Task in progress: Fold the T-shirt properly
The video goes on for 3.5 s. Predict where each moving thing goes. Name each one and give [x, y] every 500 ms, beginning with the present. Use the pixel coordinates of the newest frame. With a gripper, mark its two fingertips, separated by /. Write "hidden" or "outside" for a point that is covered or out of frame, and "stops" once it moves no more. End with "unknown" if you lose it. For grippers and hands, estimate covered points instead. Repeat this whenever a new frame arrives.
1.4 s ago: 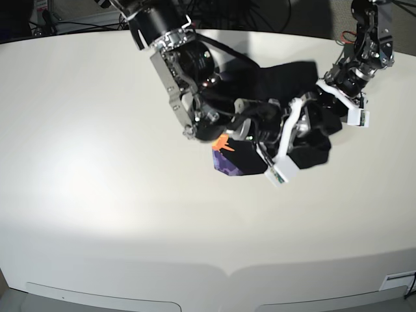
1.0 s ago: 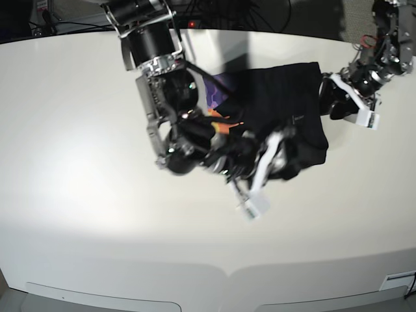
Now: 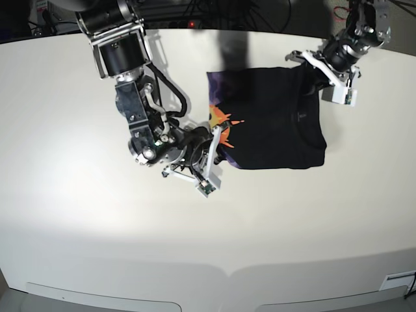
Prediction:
black T-shirt with sun print: [268, 118] [275, 121] [281, 124] [288, 127] stops
robot's left gripper: [298, 93]/[297, 93] [310, 149]/[309, 149] [308, 180]/[308, 179] [339, 205]/[339, 205] [363, 136]/[363, 136] [365, 32]/[365, 32] outside outside
robot's right gripper: [236, 164]/[236, 164] [234, 133]/[234, 133] [258, 98]/[258, 98] [262, 91]/[262, 91] [218, 110]/[218, 110] [173, 10]/[173, 10] outside outside

